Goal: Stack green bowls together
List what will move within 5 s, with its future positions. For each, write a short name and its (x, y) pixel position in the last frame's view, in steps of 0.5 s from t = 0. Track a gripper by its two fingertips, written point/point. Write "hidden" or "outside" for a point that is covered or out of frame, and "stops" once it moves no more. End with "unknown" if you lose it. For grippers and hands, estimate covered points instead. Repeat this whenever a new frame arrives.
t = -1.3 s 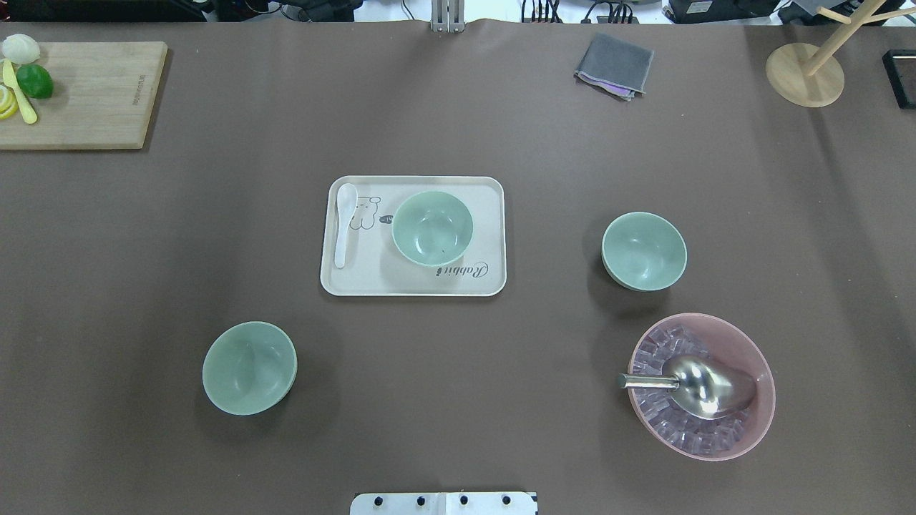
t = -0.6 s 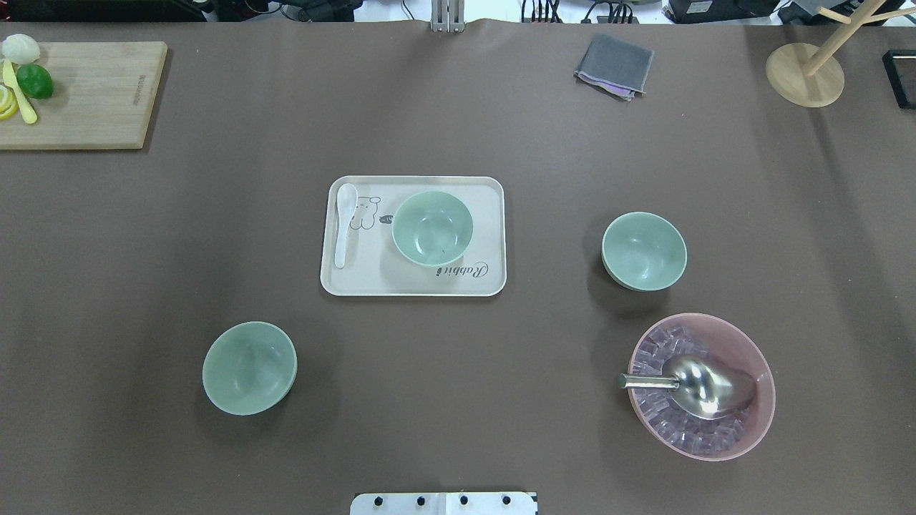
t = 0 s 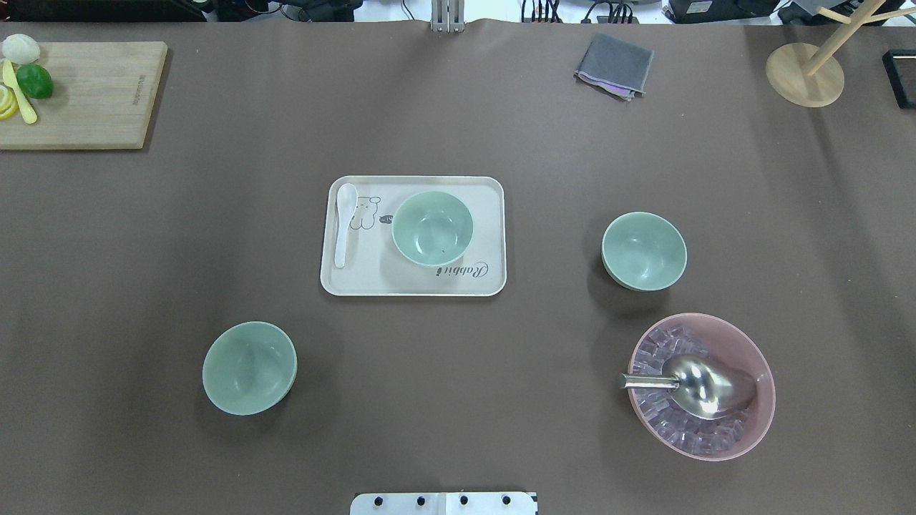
green bowl: (249, 368) (249, 368) (249, 368) (249, 368) (249, 368) (249, 368) (249, 368) (249, 368) (248, 367) (247, 367) (237, 352)
robot's left gripper: outside outside outside (7, 169)/(65, 158) (131, 171)/(182, 166) (176, 206)/(226, 209) (150, 246)/(202, 250) (183, 306)/(237, 304) (194, 337)/(247, 337) (207, 351)/(230, 352) (193, 347)/(196, 347)
robot's right gripper: outside outside outside outside outside outside outside (884, 193)/outside (784, 181)/(840, 178) (722, 187)/(778, 185) (710, 192)/(767, 190)

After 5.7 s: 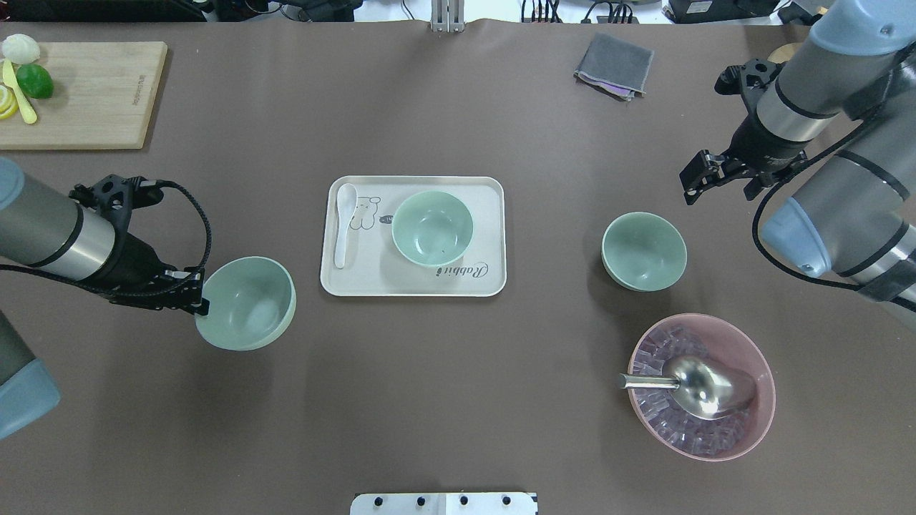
green bowl: (245, 303) (291, 271) (334, 238) (344, 228) (343, 227) (360, 220) (383, 209) (401, 218) (414, 226) (425, 220) (435, 213)
green bowl: (644, 252) (644, 252) (644, 252) (639, 253) (638, 245) (633, 223) (626, 196) (626, 183) (627, 178) stops
robot's left gripper: (227, 291)/(230, 291) (266, 263)/(269, 262) (296, 242)/(298, 241) (299, 238)/(301, 238) (299, 238)/(302, 237) (311, 234)/(313, 233) (338, 220)/(341, 219) (356, 233)/(359, 232) (368, 242)/(370, 241) (379, 234)/(381, 233) (392, 227)/(394, 226)
robot's right gripper: (681, 204)/(735, 198) (653, 232)/(704, 222) (654, 246)/(700, 236) (667, 246)/(681, 243) (677, 243)/(679, 242) (674, 215)/(676, 215) (663, 194)/(665, 194) (665, 181)/(668, 181) (667, 178)/(669, 178) stops

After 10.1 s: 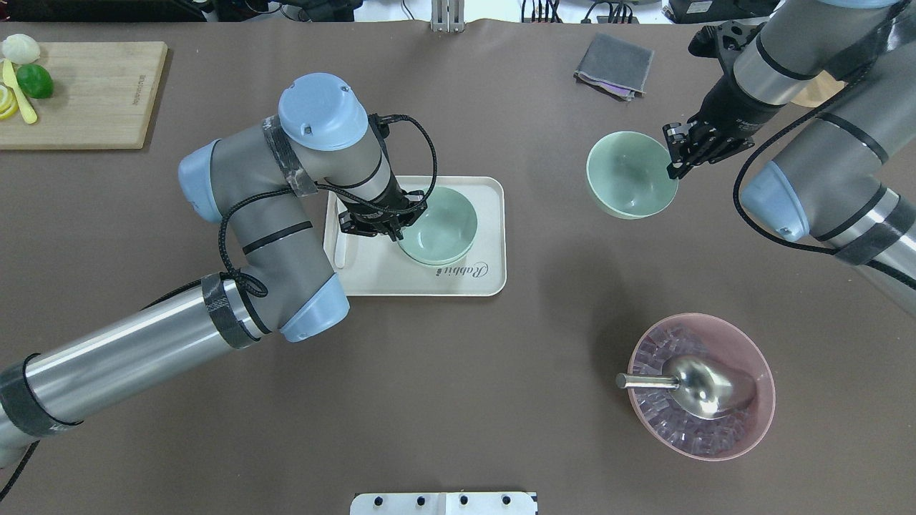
green bowl: (633, 175) (633, 175) (633, 176) (633, 176) (633, 176) (632, 174) (621, 162) (578, 148) (519, 158) (462, 185) (444, 197)
robot's left gripper: (395, 235)/(398, 234) (396, 235)/(398, 234) (396, 235)/(399, 235) (398, 234)/(401, 234) (398, 234)/(401, 233) (384, 235)/(419, 226) (349, 233)/(401, 220) (263, 214)/(317, 208) (163, 186)/(220, 180) (145, 184)/(202, 179) (144, 184)/(202, 179)
robot's right gripper: (672, 175)/(674, 175) (672, 175)/(674, 175) (672, 175)/(674, 175) (672, 175)/(675, 175) (673, 175)/(675, 175) (673, 175)/(675, 175) (664, 164)/(667, 165) (616, 145)/(618, 145) (543, 174)/(545, 174) (502, 191)/(504, 191) (486, 201)/(488, 201)

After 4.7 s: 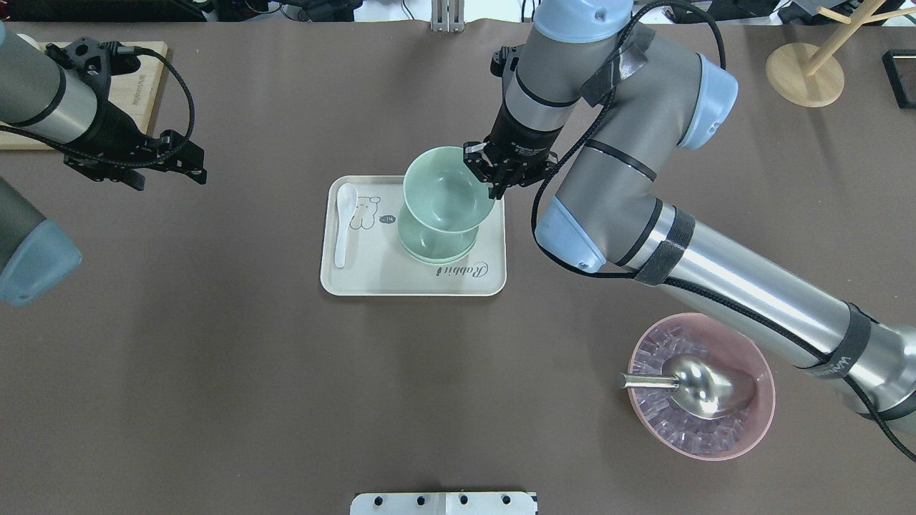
green bowl: (449, 190) (440, 201) (437, 203) (437, 208) (437, 212) (437, 215) stops
robot's right gripper: (491, 195)/(493, 196) (485, 203)/(488, 203) (480, 205)/(483, 206) (480, 210)/(483, 210) (480, 214)/(483, 215) stops

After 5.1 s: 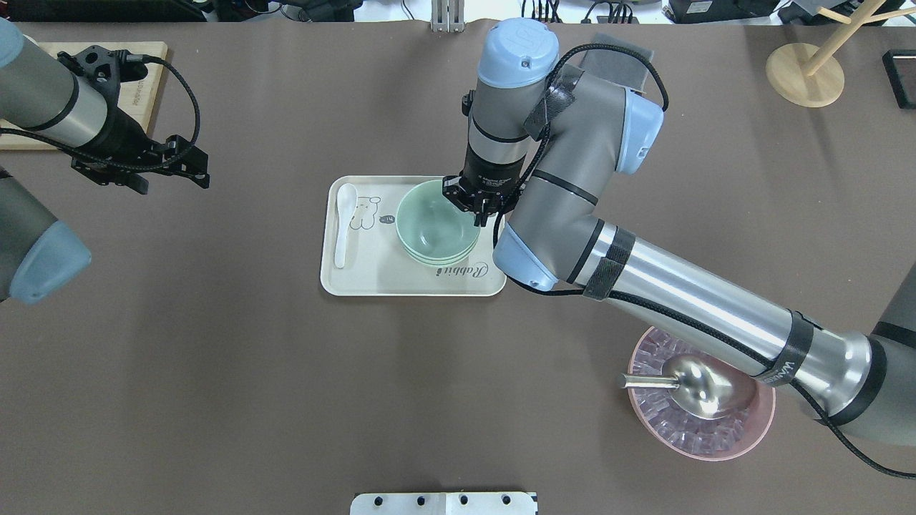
robot's left gripper: (148, 188)/(205, 183) (148, 188)/(205, 183) (148, 188)/(205, 183) (149, 187)/(206, 182) (116, 174)/(173, 170) (19, 137)/(81, 139) outside outside outside outside outside
robot's right gripper: (481, 221)/(483, 221) (482, 221)/(484, 221) (477, 220)/(486, 221) (456, 201)/(504, 205) (517, 164)/(579, 167) (686, 131)/(750, 119) (847, 121)/(906, 103) outside outside outside outside

